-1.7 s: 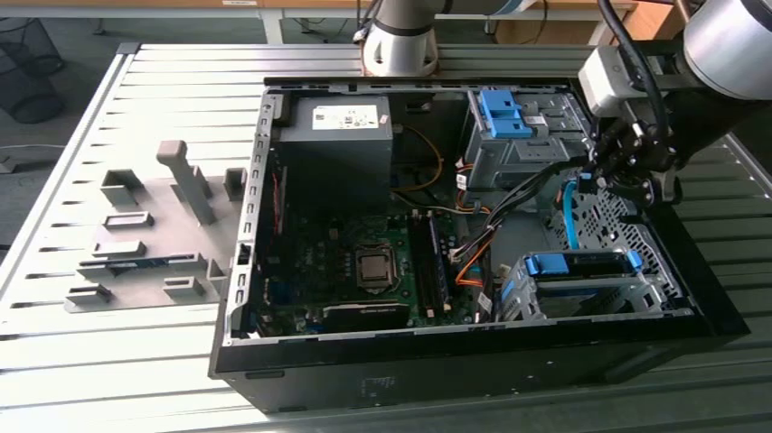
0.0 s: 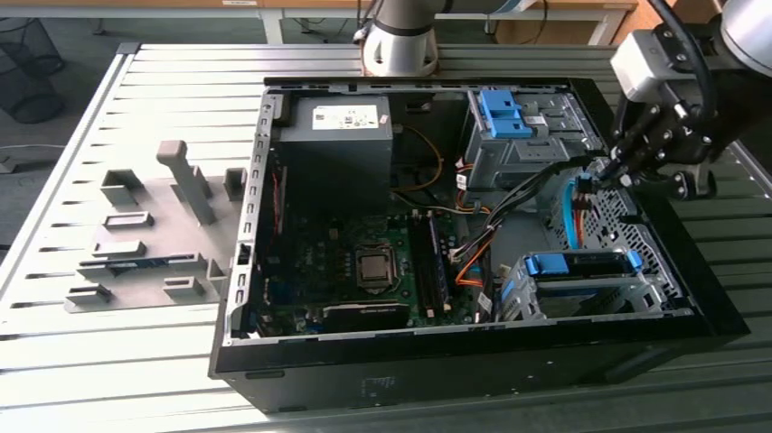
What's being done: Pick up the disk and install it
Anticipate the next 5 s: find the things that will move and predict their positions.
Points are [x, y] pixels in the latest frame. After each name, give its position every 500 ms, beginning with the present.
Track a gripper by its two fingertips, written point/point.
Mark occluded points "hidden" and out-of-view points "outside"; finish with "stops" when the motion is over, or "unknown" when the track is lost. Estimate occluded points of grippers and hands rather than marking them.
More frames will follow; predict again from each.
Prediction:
SATA power cable with black connector: [584, 197] [588, 203] [593, 209] [597, 215] [602, 221] [601, 221] [600, 221] [600, 222] [600, 226] stops
gripper: [612, 176]/[614, 181] [617, 189]/[620, 194] [624, 202]/[626, 206] [628, 199]/[631, 204] [635, 210]/[638, 215] [635, 211]/[638, 215] [634, 211]/[637, 215] [631, 212]/[634, 216] [633, 218]/[636, 223] [635, 224]/[638, 229] [636, 227]/[639, 232]

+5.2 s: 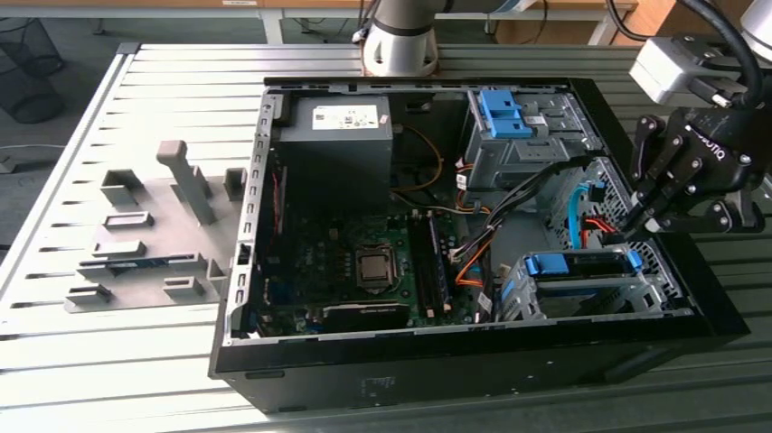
gripper: [635, 227]/[638, 232] [636, 227]/[639, 232] [633, 230]/[636, 235] [629, 236]/[632, 241] [633, 236]/[636, 241] [632, 238]/[635, 243] stops

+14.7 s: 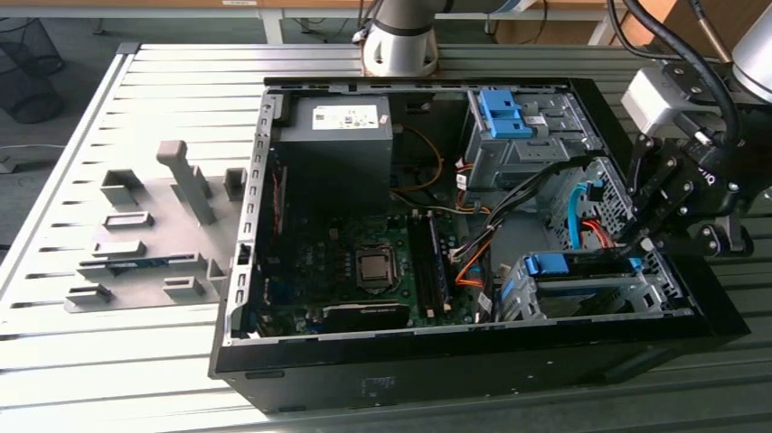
SATA power cable with black connector: [603, 238] [602, 235] [601, 233] [600, 230] [599, 227] [598, 226] [597, 225] [597, 224] stops
gripper: [630, 238]/[636, 249] [631, 237]/[636, 248] [630, 232]/[636, 244] [625, 225]/[631, 237] [626, 223]/[631, 235] [628, 220]/[633, 232] [625, 217]/[631, 229] [621, 215]/[626, 227] [615, 215]/[620, 227] stops

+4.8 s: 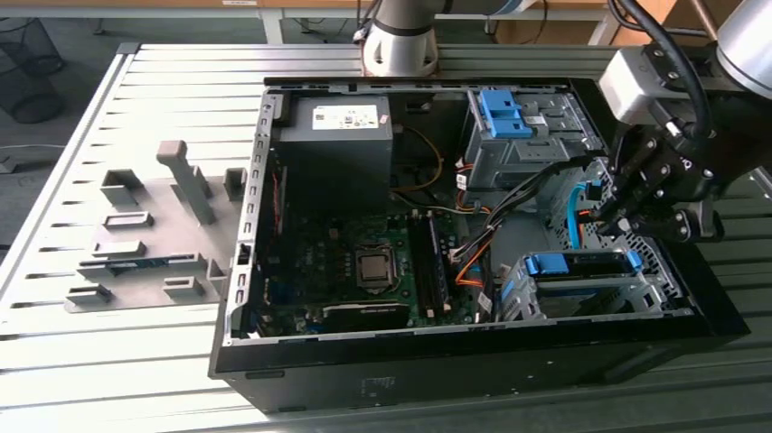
SATA power cable with black connector: [591, 221] [592, 223] [592, 225] [593, 227] [594, 229] [593, 232] [592, 235] stops
gripper: [609, 216]/[614, 228] [610, 216]/[615, 228] [612, 220]/[614, 225] [613, 222]/[615, 227] [615, 231]/[617, 236] [612, 234]/[615, 239] [612, 238]/[614, 243] [610, 240]/[613, 245] stops

